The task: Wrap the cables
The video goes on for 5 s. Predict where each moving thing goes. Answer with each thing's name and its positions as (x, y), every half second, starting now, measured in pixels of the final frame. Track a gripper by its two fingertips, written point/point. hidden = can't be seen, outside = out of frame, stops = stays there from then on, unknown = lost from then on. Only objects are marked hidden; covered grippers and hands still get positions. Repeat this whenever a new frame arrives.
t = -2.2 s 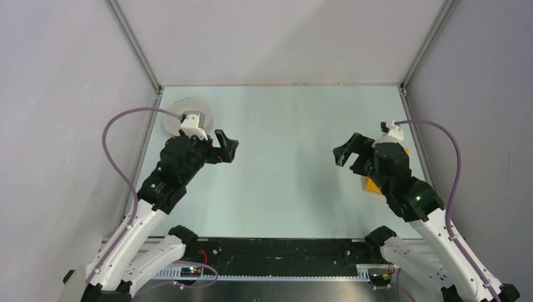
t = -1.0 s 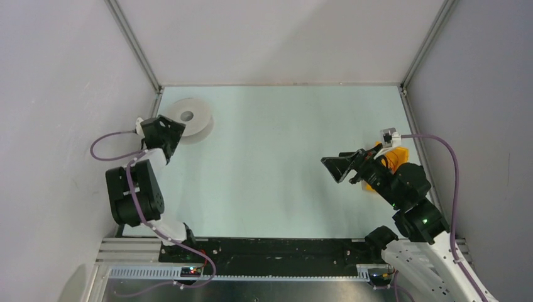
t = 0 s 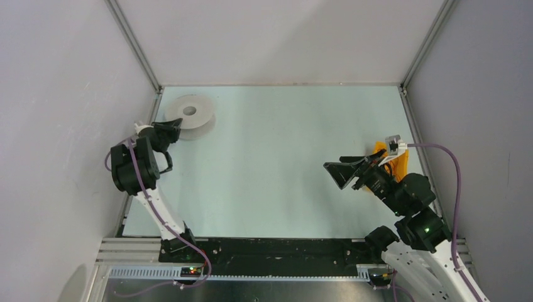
white cable spool: (191, 117) (189, 115) (210, 126) (234, 139) (255, 153) (259, 167) stops
thin red cable: (387, 166) (387, 166) hidden hidden hidden (387, 166) (387, 166) (388, 164) (389, 161) (381, 143) (349, 145)
robot's left gripper: (180, 121)/(180, 119) (179, 115)/(179, 115) (180, 104)/(180, 104) (227, 116)/(227, 116) (259, 149)/(259, 149) (263, 163)/(264, 163) (267, 164)/(272, 168) (267, 164)/(274, 170) (265, 161)/(273, 168) (259, 154)/(269, 161) (261, 137)/(275, 148)
robot's right gripper: (325, 162)/(339, 157) (327, 161)/(342, 157) (326, 162)/(344, 163) (335, 161)/(354, 166) (350, 159)/(366, 171) (379, 166)/(388, 180) (389, 167)/(395, 181) (394, 171)/(394, 174) (408, 141)/(408, 141) (395, 79)/(395, 79) (350, 93)/(350, 93)

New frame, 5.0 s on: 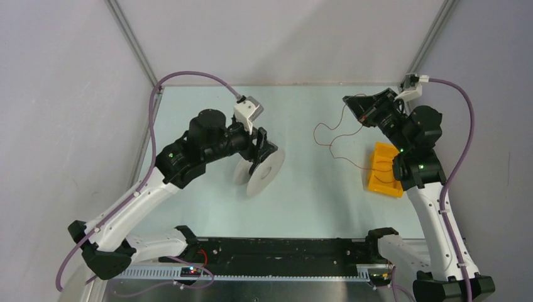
thin red cable: (348, 145) (346, 148) (344, 150) (344, 148) (337, 125) (323, 88) (315, 123) (308, 160) (308, 166) stops
robot's left gripper: (264, 135)/(277, 147) (287, 139)/(298, 151) (303, 142)/(312, 153) (316, 151)/(316, 151) (291, 109)/(291, 109) (261, 97)/(261, 97) (250, 142)/(250, 142) (248, 150)/(248, 150) (253, 154)/(253, 154) (252, 153)/(252, 153) (243, 153)/(250, 157)
robot's right gripper: (345, 97)/(345, 97) (335, 107)/(335, 107) (337, 107)/(337, 107) (337, 108)/(337, 108) (352, 43)/(352, 43) (307, 29)/(307, 29) (307, 113)/(313, 114) (281, 130)/(286, 121) (259, 145)/(259, 135) (252, 149)/(252, 149) (259, 138)/(259, 138)

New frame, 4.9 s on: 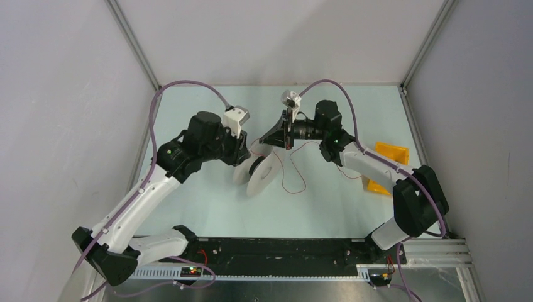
thin red cable: (307, 165) (306, 162) (306, 160) (305, 160) (303, 159) (299, 160) (297, 161) (297, 161) (296, 159) (292, 149) (293, 158)
robot's left gripper: (244, 151)/(250, 154) (241, 145)/(253, 153) (246, 144)/(255, 150) (249, 140)/(257, 146) (249, 139)/(249, 139) (237, 144)/(237, 144) (239, 146)/(239, 146) (238, 146)/(238, 146) (238, 146)/(238, 146) (239, 147)/(239, 147) (242, 149)/(242, 149)
robot's right gripper: (259, 141)/(259, 141) (258, 135)/(258, 135) (261, 134)/(261, 134) (263, 135)/(263, 135) (272, 129)/(274, 126) (335, 143)/(343, 153) (352, 169)/(360, 181) (350, 168)/(357, 180) (357, 174)/(357, 174) (342, 125)/(342, 125) (334, 135)/(346, 140)

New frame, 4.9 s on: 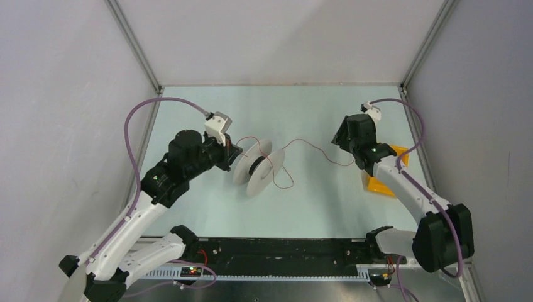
white cable spool: (259, 168) (259, 168) (259, 168) (259, 168) (260, 167) (260, 166) (261, 166) (261, 165) (261, 164) (253, 164) (245, 162)
thin red cable: (293, 158) (295, 161) (297, 166) (299, 168) (300, 168) (302, 167) (303, 165) (305, 163) (306, 162) (300, 161) (298, 156)
robot's left gripper: (241, 149)/(241, 149) (246, 158)/(246, 158) (249, 162)/(249, 162) (249, 163)/(249, 163) (237, 155)/(248, 161) (236, 155)/(247, 160) (244, 154)/(252, 158) (248, 156)/(250, 157) (249, 156)/(250, 156) (240, 157)/(240, 157) (231, 153)/(231, 153)
robot's right gripper: (336, 136)/(348, 141) (278, 137)/(285, 127) (259, 154)/(259, 143) (255, 151)/(256, 151) (255, 150)/(255, 150) (257, 149)/(257, 149) (259, 148)/(259, 148) (259, 149)/(259, 149) (260, 147)/(261, 142) (277, 151)/(282, 139) (271, 171)/(277, 162)

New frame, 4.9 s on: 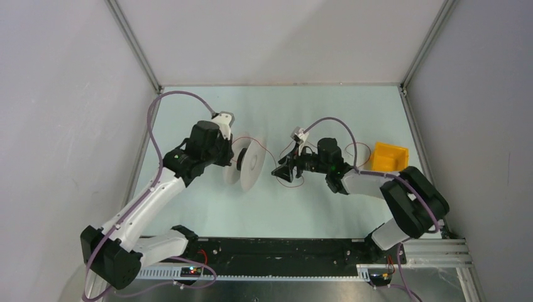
white cable spool: (245, 163) (242, 157) (242, 155) (241, 153) (240, 159) (238, 152) (237, 133) (239, 122) (236, 122) (228, 130) (225, 150)
thin red cable: (298, 157) (293, 151) (290, 148) (289, 147) (290, 144) (288, 144) (283, 147) (281, 149) (282, 153) (285, 162) (289, 161)
robot's left gripper: (232, 154)/(232, 154) (226, 150)/(226, 150) (228, 150)/(228, 150) (227, 145)/(227, 145) (223, 151)/(223, 151) (222, 151)/(222, 151) (217, 129)/(217, 129) (216, 120)/(216, 120) (213, 118)/(213, 118) (213, 122)/(213, 122) (214, 138)/(214, 138)
robot's right gripper: (272, 171)/(278, 162) (271, 167)/(273, 165) (268, 169)/(272, 164) (268, 168)/(269, 167) (288, 142)/(288, 142) (285, 144)/(285, 144) (265, 171)/(265, 171) (260, 181)/(260, 179) (252, 194)/(252, 194) (244, 177)/(244, 177) (257, 151)/(257, 151)

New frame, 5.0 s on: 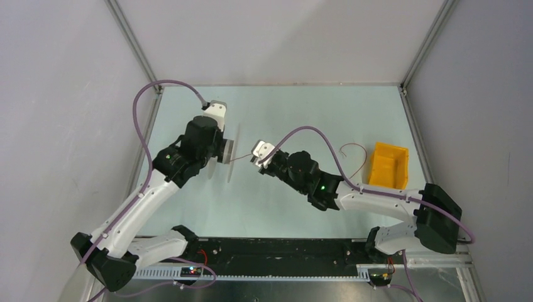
white cable spool: (225, 152) (230, 168) (231, 166) (230, 162) (229, 153) (227, 136) (215, 115) (202, 121) (219, 149) (226, 167) (229, 166)
thin red cable: (290, 161) (287, 159) (285, 159) (282, 159) (275, 156) (265, 155) (255, 161) (242, 170) (251, 165) (259, 158) (257, 152)
robot's left gripper: (215, 139)/(215, 139) (224, 155)/(224, 155) (225, 150)/(225, 150) (218, 145)/(218, 145) (215, 139)/(215, 139) (210, 125)/(210, 125) (192, 107)/(192, 107) (183, 112)/(183, 112) (209, 135)/(209, 135) (221, 154)/(221, 154) (216, 144)/(216, 144)
robot's right gripper: (257, 149)/(257, 149) (259, 131)/(259, 131) (259, 143)/(259, 143) (255, 161)/(255, 160) (249, 167)/(249, 163) (244, 175)/(243, 172) (243, 196)/(243, 196) (228, 196)/(228, 196) (245, 163)/(245, 163) (264, 140)/(264, 140) (266, 154)/(266, 154)

